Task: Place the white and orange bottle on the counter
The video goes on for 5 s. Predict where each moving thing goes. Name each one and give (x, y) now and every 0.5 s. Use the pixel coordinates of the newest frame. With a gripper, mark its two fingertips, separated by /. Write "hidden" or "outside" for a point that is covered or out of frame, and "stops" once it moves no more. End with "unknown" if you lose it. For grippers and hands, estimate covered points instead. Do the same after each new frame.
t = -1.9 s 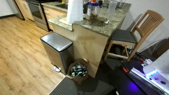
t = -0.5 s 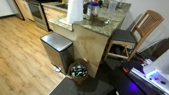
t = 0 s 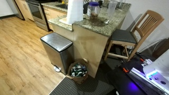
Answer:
white and orange bottle: hidden (104, 2) (97, 12) (98, 13) (99, 14) (100, 15) (103, 16) (101, 14) (101, 9) (102, 3) (97, 15)
gripper: outside (107, 1)/outside (100, 12)/(96, 10) (102, 14)/(98, 13) (103, 14)/(99, 13) (102, 14)/(98, 13) (105, 15)/(101, 15) (102, 12)/(99, 12) (100, 12)/(97, 12) (104, 0)/outside (98, 14)/(94, 13)

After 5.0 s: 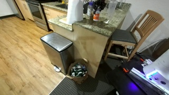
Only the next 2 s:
white and orange bottle: (97, 15) (94, 18) (94, 18) stops
gripper: (98, 14)/(94, 13) (95, 17)/(92, 17) (95, 16)/(92, 17) (94, 17)/(91, 18) (98, 15)/(92, 16)

